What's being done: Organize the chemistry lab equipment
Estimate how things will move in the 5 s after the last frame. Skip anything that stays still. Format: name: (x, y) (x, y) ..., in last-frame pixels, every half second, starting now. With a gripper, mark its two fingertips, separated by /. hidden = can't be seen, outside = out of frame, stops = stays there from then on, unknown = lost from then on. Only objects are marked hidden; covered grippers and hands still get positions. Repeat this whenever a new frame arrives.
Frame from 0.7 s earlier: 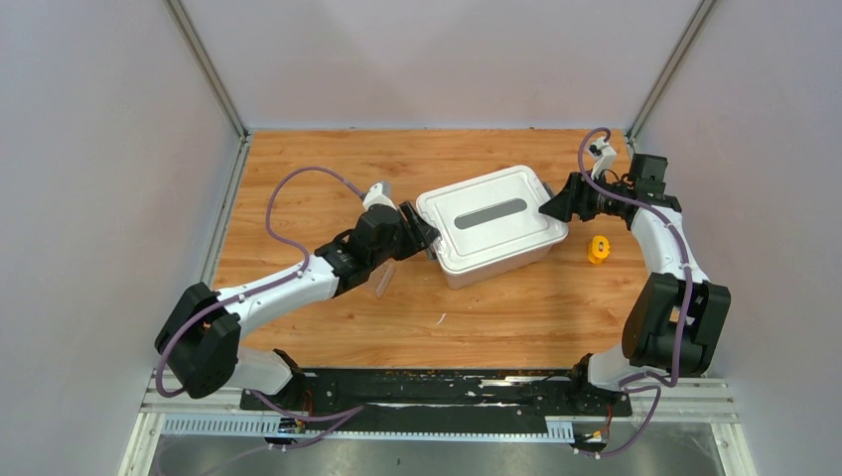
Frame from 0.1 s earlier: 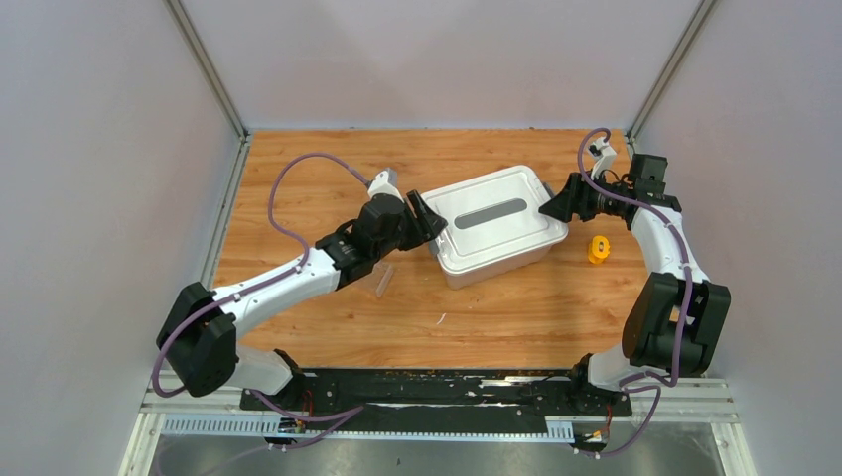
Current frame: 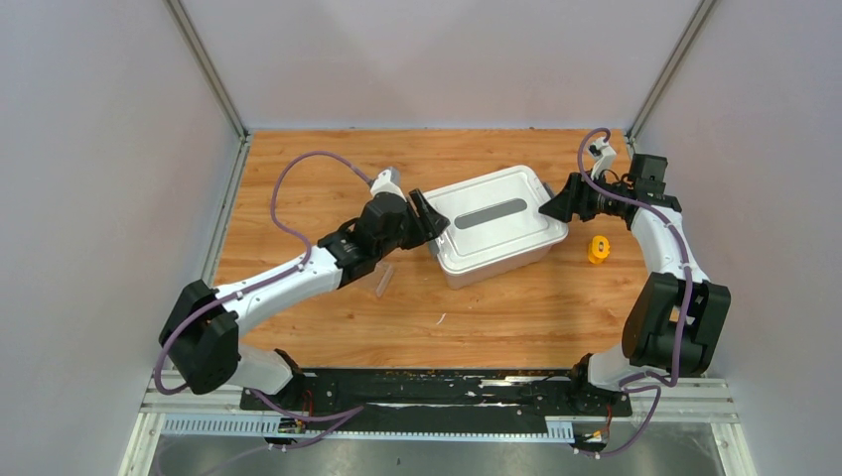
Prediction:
robot's left gripper: (429, 229)/(448, 221) (430, 224)/(451, 218) (412, 226)/(443, 228) (417, 245)/(442, 242) (432, 244)/(452, 240) (430, 241)/(450, 235) (429, 241)/(447, 237) (430, 236)/(445, 233) (416, 211)/(430, 209) stops
robot's right gripper: (539, 209)/(553, 205) (539, 209)/(553, 205) (539, 210)/(553, 205) (539, 211)/(553, 205) (539, 211)/(552, 205) (538, 211)/(552, 204) (537, 212)/(550, 206) (537, 212)/(550, 206) (542, 209)/(557, 202) (541, 206)/(552, 215) (538, 208)/(538, 220)

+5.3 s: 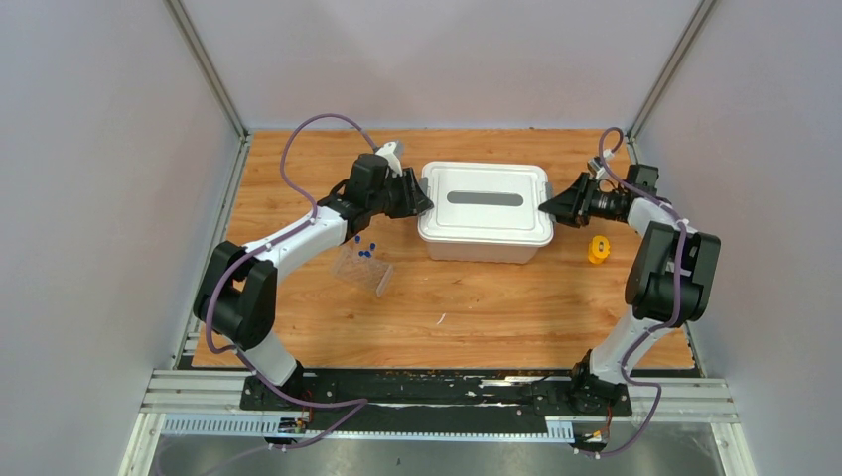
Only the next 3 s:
robot's left gripper: (418, 206)/(431, 205) (419, 207)/(431, 205) (403, 204)/(426, 202) (351, 175)/(386, 180) (332, 199)/(366, 212) (316, 218)/(351, 233) (311, 221)/(347, 237)
robot's right gripper: (539, 207)/(541, 213) (536, 209)/(542, 213) (544, 195)/(564, 193) (580, 190)/(608, 178) (565, 203)/(590, 178) (564, 206)/(590, 184) (566, 210)/(600, 189)

